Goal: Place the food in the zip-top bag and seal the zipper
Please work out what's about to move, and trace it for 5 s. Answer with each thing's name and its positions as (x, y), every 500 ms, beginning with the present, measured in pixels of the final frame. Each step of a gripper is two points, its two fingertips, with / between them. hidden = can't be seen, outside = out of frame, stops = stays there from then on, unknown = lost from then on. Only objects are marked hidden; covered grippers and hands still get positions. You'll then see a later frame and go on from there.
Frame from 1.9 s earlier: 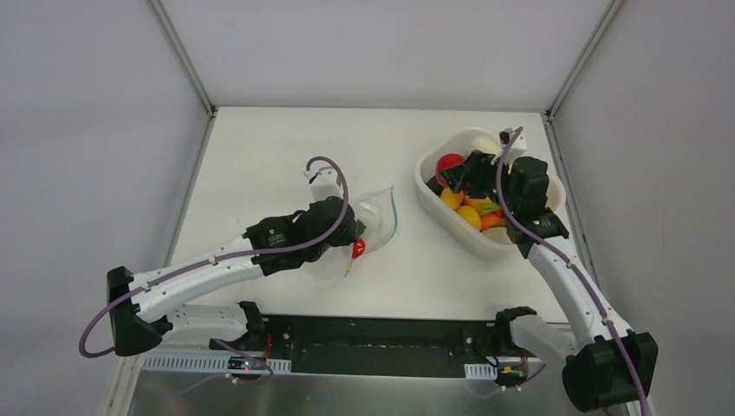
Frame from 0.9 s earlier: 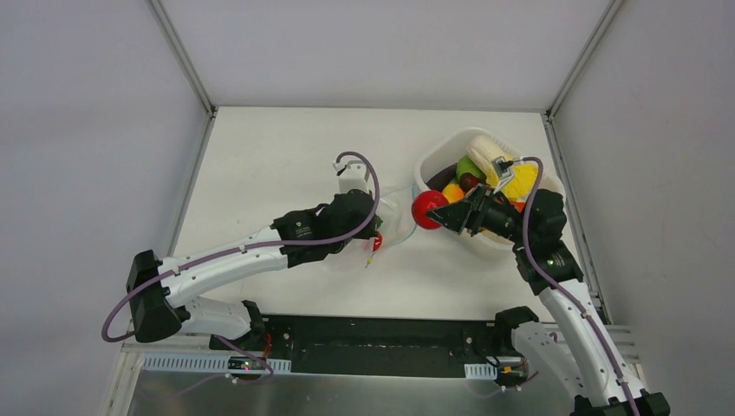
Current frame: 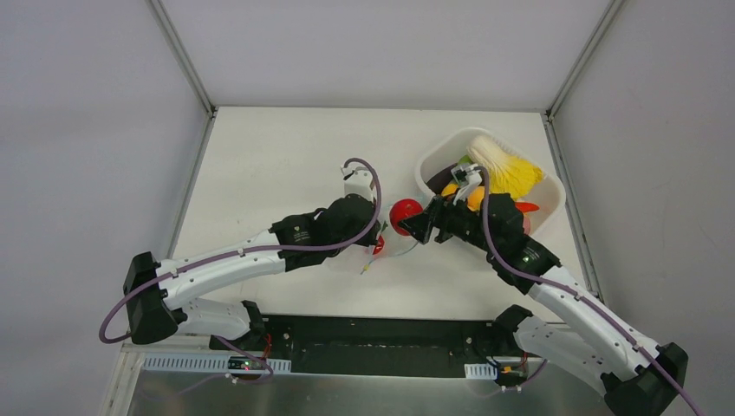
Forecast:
red tomato: (407, 217) (397, 225) (381, 234) (366, 241) (363, 242) stops
white radish with green leaves: hidden hidden hidden hidden hidden hidden (496, 231) hidden (490, 225) (483, 212) (486, 209)
elongated orange mango: (452, 195) (452, 195) (452, 195) (452, 195) (452, 195) (452, 195) (452, 195) (452, 195) (448, 191) (440, 181) (440, 183)
yellow lemon: hidden hidden (467, 217) hidden hidden hidden (467, 217) (467, 217) (462, 212) (454, 202) (453, 203)
robot's left gripper: (380, 224)/(380, 224) (377, 224)/(377, 224) (373, 221)/(373, 221) (364, 220)/(364, 220) (362, 220)/(362, 220) (363, 222)/(363, 222) (365, 222)/(365, 222) (364, 221)/(364, 221) (359, 222)/(359, 222) stops
robot's right gripper: (400, 221)/(416, 214) (389, 236)/(408, 223) (388, 235)/(410, 221) (413, 216)/(438, 211) (481, 187)/(513, 202) (497, 198)/(526, 217) (499, 213)/(524, 232) (492, 221)/(510, 232) (489, 215)/(502, 223) (492, 194)/(504, 202) (502, 185)/(512, 194)

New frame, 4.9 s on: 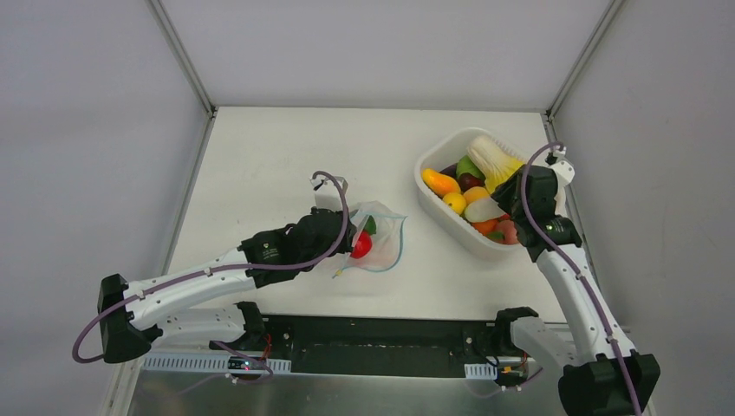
white radish with green leaves: (486, 209) (485, 210) (481, 217) (485, 209) (471, 201) (440, 211) (408, 234) (386, 242) (374, 248) (359, 254) (357, 256)
robot's left gripper: (356, 226)/(356, 226) (357, 227)/(357, 227) (357, 227)/(357, 227) (358, 227)/(358, 227) (357, 226)/(357, 226) (355, 227)/(355, 227) (368, 221)/(368, 221) (374, 223)/(374, 223) (368, 218)/(368, 218) (352, 218)/(352, 218) (351, 223)/(351, 223)
robot's right gripper: (501, 187)/(511, 195) (498, 189)/(507, 197) (466, 206)/(486, 219) (481, 204)/(496, 213) (486, 186)/(499, 194) (450, 205)/(456, 206) (416, 226)/(425, 225) (385, 234)/(400, 230) (363, 239)/(388, 228) (381, 232)/(388, 228) (440, 194)/(459, 198)

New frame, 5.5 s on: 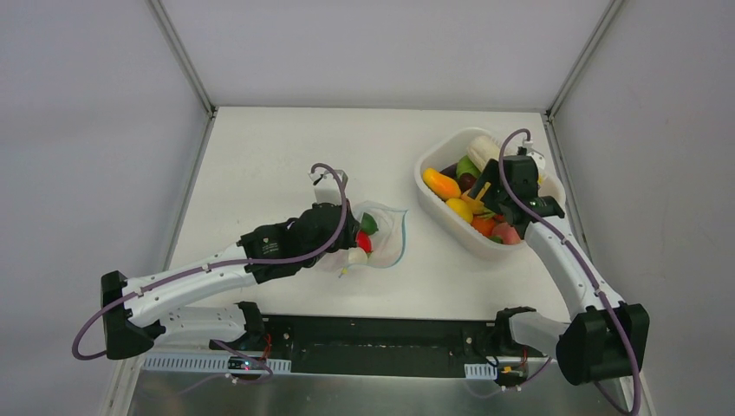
yellow-orange peach: (475, 201) (475, 201) (475, 201) (472, 201) (469, 200) (439, 208) (396, 240) (376, 241) stops
yellow-white napa cabbage: (503, 167) (503, 167) (503, 167) (499, 171) (492, 178) stops
robot's right gripper: (474, 190)/(500, 204) (470, 193)/(497, 206) (468, 189)/(494, 202) (475, 187)/(493, 196) (469, 191)/(486, 200) (443, 195)/(455, 198) (399, 236)/(407, 229) (372, 238)/(390, 229) (366, 228)/(396, 213) (432, 183)/(460, 186) (446, 184)/(473, 194)

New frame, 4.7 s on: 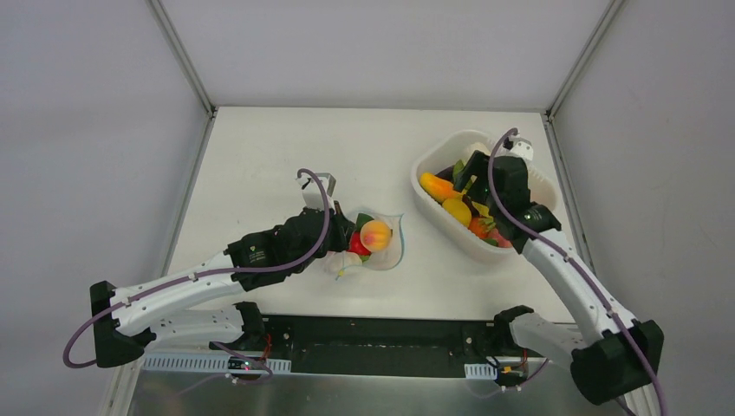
red tomato: (359, 244) (358, 244) (356, 245) (355, 246) (355, 246) (350, 248) (346, 249) (342, 249) (343, 249) (350, 245) (364, 245)
white radish with green leaves: (347, 262) (344, 263) (342, 263) (341, 263) (341, 263) (337, 265) (329, 265) (329, 263) (331, 263) (340, 263) (356, 260)
elongated orange mango: (439, 187) (439, 187) (439, 187) (439, 187) (439, 187) (438, 187) (438, 186) (443, 178) (448, 176) (397, 210) (381, 216)
robot's left gripper: (355, 223)/(355, 223) (353, 223)/(353, 223) (348, 224)/(348, 224) (348, 224)/(348, 224) (348, 224)/(348, 224) (343, 225)/(343, 225) (339, 226)/(339, 226) (337, 227)/(337, 227) (341, 226)/(341, 226) (348, 218)/(348, 218) (363, 211)/(363, 211)
robot's right gripper: (458, 175)/(484, 185) (437, 192)/(465, 198) (435, 199)/(462, 205) (449, 193)/(454, 194) (441, 182)/(465, 188) (434, 194)/(460, 184) (428, 194)/(445, 181) (434, 182)/(448, 173) (431, 180)/(445, 173) (385, 223)/(387, 204) (369, 225)/(373, 206)

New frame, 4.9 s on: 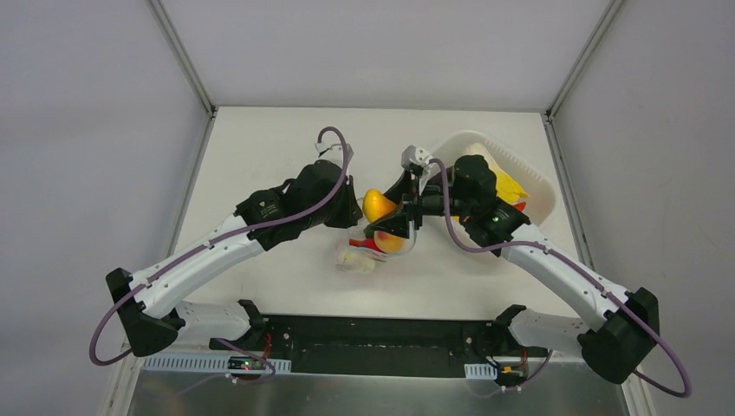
yellow-orange peach: (389, 238) (379, 224) (378, 221) (376, 221) stops
elongated orange mango: (382, 213) (371, 239) (372, 234) (370, 236) (368, 237) (366, 237) stops
robot's right gripper: (370, 224)/(373, 204) (377, 233)/(382, 201) (423, 162)/(447, 157) (436, 178)/(463, 183) (441, 197)/(471, 200) (444, 202)/(467, 203) (448, 203)/(461, 203) (456, 188)/(463, 189) (446, 195)/(473, 199) (445, 210)/(464, 212) (446, 193)/(466, 197)

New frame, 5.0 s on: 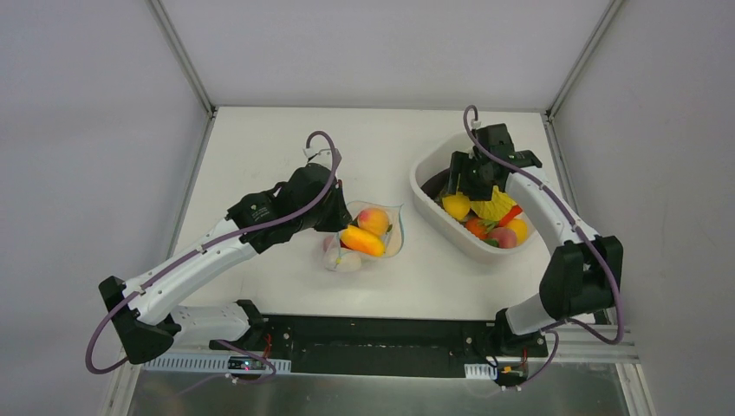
yellow lemon: (456, 206) (453, 189) (430, 184) (389, 216) (385, 243) (380, 250) (379, 251) (374, 254) stops
robot's right gripper: (446, 194)/(466, 197) (450, 174)/(470, 178) (406, 181)/(420, 174) (377, 214)/(389, 201) (385, 209)/(404, 187) (455, 167)/(487, 174) (470, 180)/(500, 189) (491, 206)/(513, 211) (493, 215)/(525, 211) (477, 220)/(503, 213) (485, 207)/(516, 209)

